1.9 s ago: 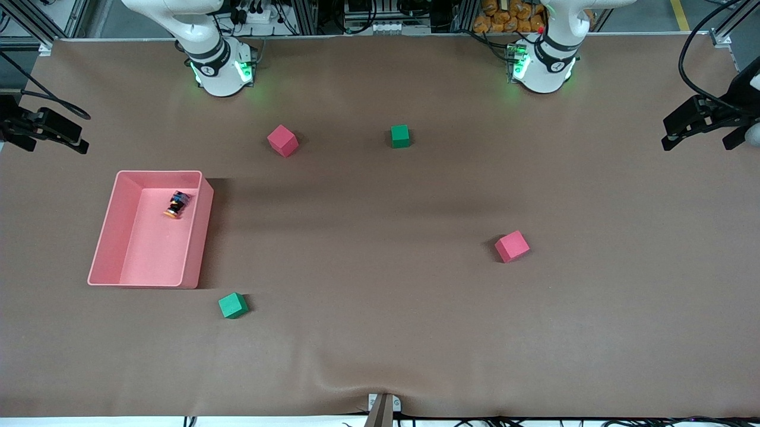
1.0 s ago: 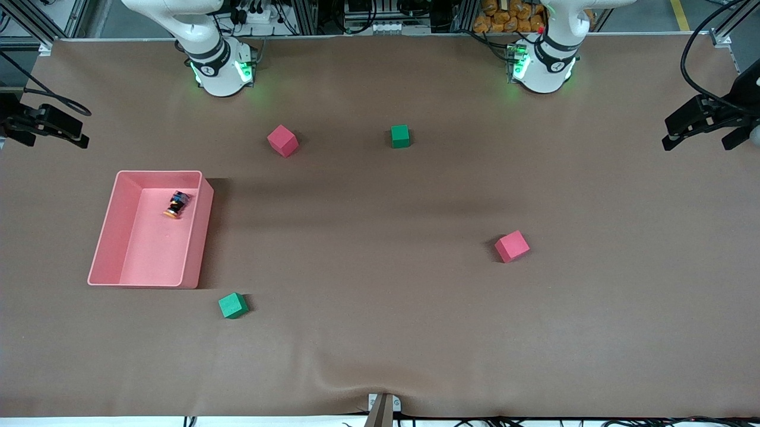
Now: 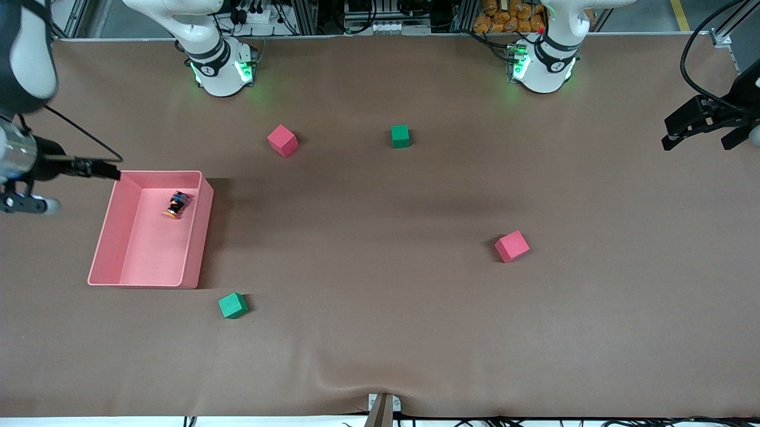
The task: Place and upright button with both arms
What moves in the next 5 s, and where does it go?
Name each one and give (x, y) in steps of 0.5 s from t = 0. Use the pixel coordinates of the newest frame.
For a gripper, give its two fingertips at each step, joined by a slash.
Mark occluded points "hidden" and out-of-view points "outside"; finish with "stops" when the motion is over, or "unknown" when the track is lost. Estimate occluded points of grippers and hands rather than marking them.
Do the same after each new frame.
black push button with orange cap: (177, 204) (177, 204) (177, 204) (177, 204) (177, 204) (177, 204) (177, 204) (173, 205) (154, 211) (191, 217) (298, 223)
robot's right gripper: (78, 172)/(118, 176) (112, 192)/(146, 196) (131, 195)/(163, 200) (143, 204)/(173, 208) (151, 207)/(179, 211) (157, 203)/(186, 206) (167, 203)/(185, 205) (169, 206)/(179, 207) (142, 206)/(153, 206) (175, 216)/(188, 213) (286, 228)/(299, 225)

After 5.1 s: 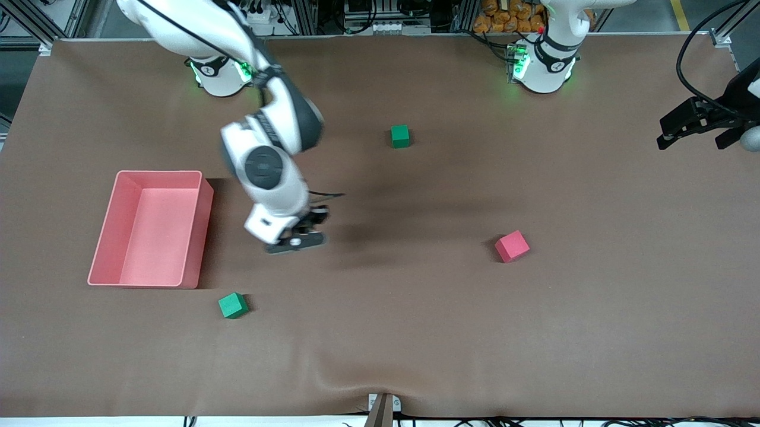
black push button with orange cap: (312, 224) (384, 225) (395, 224) hidden hidden (395, 224) (395, 224) (395, 224) (395, 224) (395, 224) hidden
robot's left gripper: (662, 146)/(716, 144) (661, 146)/(716, 144) (661, 146)/(715, 144) (660, 146)/(714, 144) (646, 154)/(699, 154) (588, 171)/(636, 176) (515, 187)/(559, 190) (473, 201)/(514, 202) (435, 208)/(472, 208) (402, 215)/(437, 214) (383, 217)/(416, 216)
robot's right gripper: (298, 228)/(310, 226) (371, 228)/(382, 228) (383, 223)/(406, 223) (361, 230)/(394, 233) (298, 239)/(336, 241) (241, 241)/(282, 240) (196, 209)/(238, 204) (162, 202)/(204, 199) (134, 205)/(176, 204) (109, 195)/(153, 196) (82, 167)/(128, 165)

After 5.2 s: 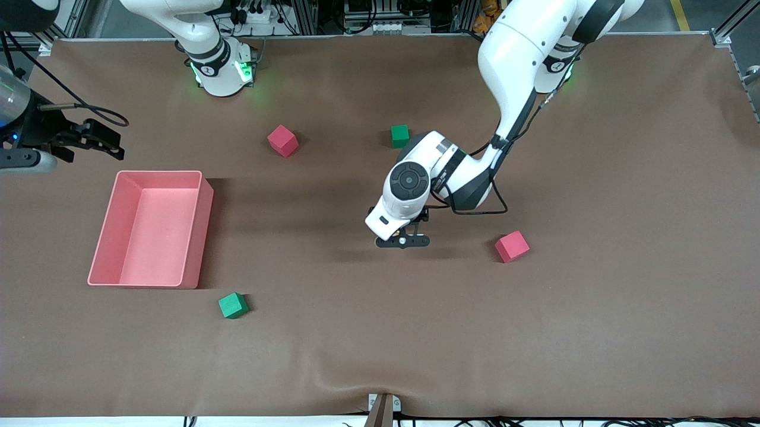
black push button with orange cap: hidden hidden hidden hidden hidden hidden hidden (403, 232) (412, 227) (421, 222) (430, 218)
robot's left gripper: (379, 221)/(412, 220) (376, 225)/(407, 224) (374, 222)/(402, 221) (379, 223)/(405, 222) (383, 223)/(405, 222) (388, 224)/(399, 223) (384, 227)/(395, 225) (386, 231)/(396, 225) (389, 230)/(398, 222) (413, 221)/(421, 213) (426, 224)/(433, 216)
robot's right gripper: (74, 158)/(121, 156) (60, 149)/(107, 148) (54, 144)/(102, 143) (51, 137)/(99, 135) (46, 138)/(94, 137) (32, 143)/(82, 143) (22, 140)/(72, 143) (30, 141)/(79, 143) (31, 142)/(80, 144) (38, 148)/(86, 149) (39, 148)/(87, 149)

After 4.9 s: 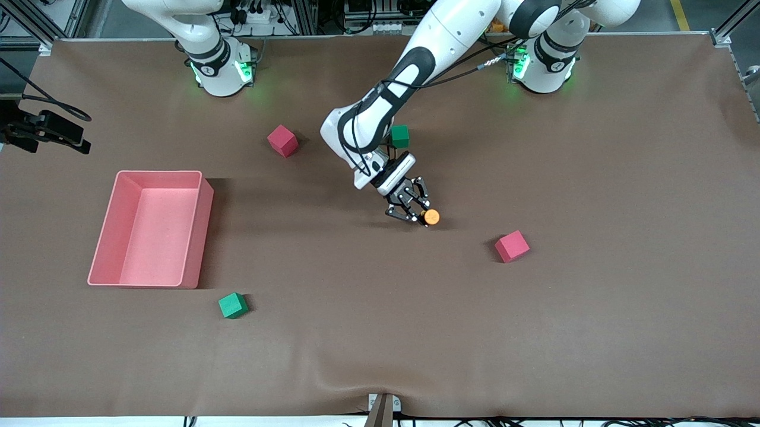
robot's left gripper: (425, 224)/(432, 216) (439, 226)/(445, 218) (439, 225)/(445, 216) (432, 225)/(439, 216) (421, 223)/(430, 213) (405, 217)/(426, 193) (400, 192)/(424, 165) (448, 193)/(481, 163) (537, 202)/(579, 180) (608, 208)/(651, 194) (609, 193)/(654, 183)

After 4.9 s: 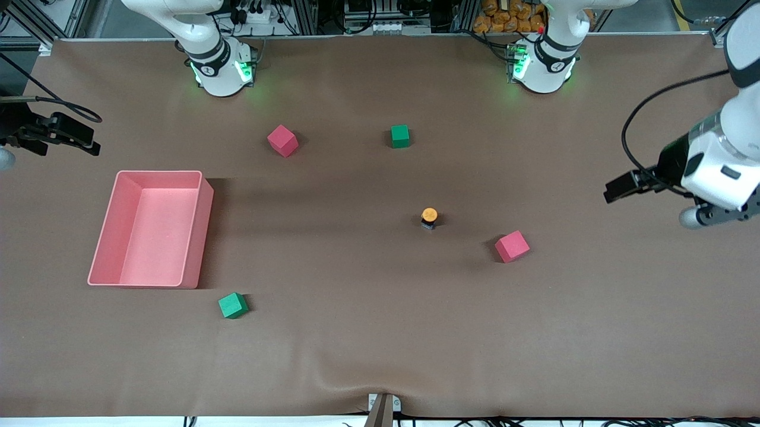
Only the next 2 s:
robot's left gripper: (609, 199)/(653, 189) (630, 155)/(676, 147) (638, 134)/(687, 127) (651, 156)/(700, 151) (657, 156)/(706, 151)

